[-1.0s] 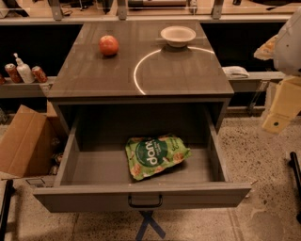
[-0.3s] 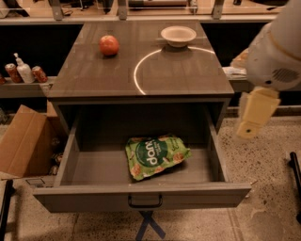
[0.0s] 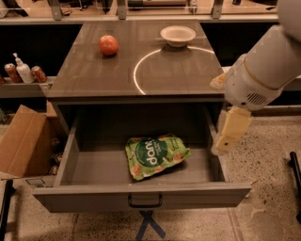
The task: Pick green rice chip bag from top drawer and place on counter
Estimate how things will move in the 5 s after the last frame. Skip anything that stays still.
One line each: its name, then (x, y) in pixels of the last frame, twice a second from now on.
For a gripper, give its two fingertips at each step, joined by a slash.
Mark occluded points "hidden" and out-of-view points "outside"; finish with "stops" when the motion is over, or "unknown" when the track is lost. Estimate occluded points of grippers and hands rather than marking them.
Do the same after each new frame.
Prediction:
green rice chip bag: (156, 156) (156, 156) (156, 156) (156, 156) (156, 156) (156, 156) (156, 156) (156, 155) (157, 153) (164, 146) (173, 138)
robot gripper with yellow fingers: (217, 152)/(211, 84) (201, 160)/(195, 97) (186, 162)/(181, 104) (173, 160)/(168, 107) (164, 158)/(159, 108) (164, 164)/(158, 115) (165, 172)/(157, 124) (161, 170)/(155, 133) (161, 166)/(158, 136) (168, 157)/(164, 133) (175, 148)/(172, 126)

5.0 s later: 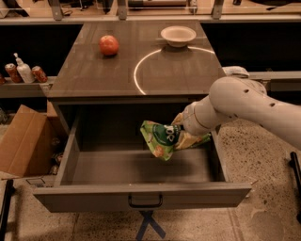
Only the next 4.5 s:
green rice chip bag: (173, 138) (172, 136) (171, 132) (171, 125) (174, 108) (179, 87) (183, 66) (177, 54) (171, 40) (161, 56)
robot gripper with yellow fingers: (175, 148)/(172, 126) (175, 147)/(170, 125) (177, 142)/(169, 120) (178, 136)/(170, 112) (180, 121)/(173, 96) (184, 101)/(178, 75) (187, 80)/(183, 55) (177, 68)/(178, 44) (170, 57)/(170, 30) (170, 67)/(174, 14)

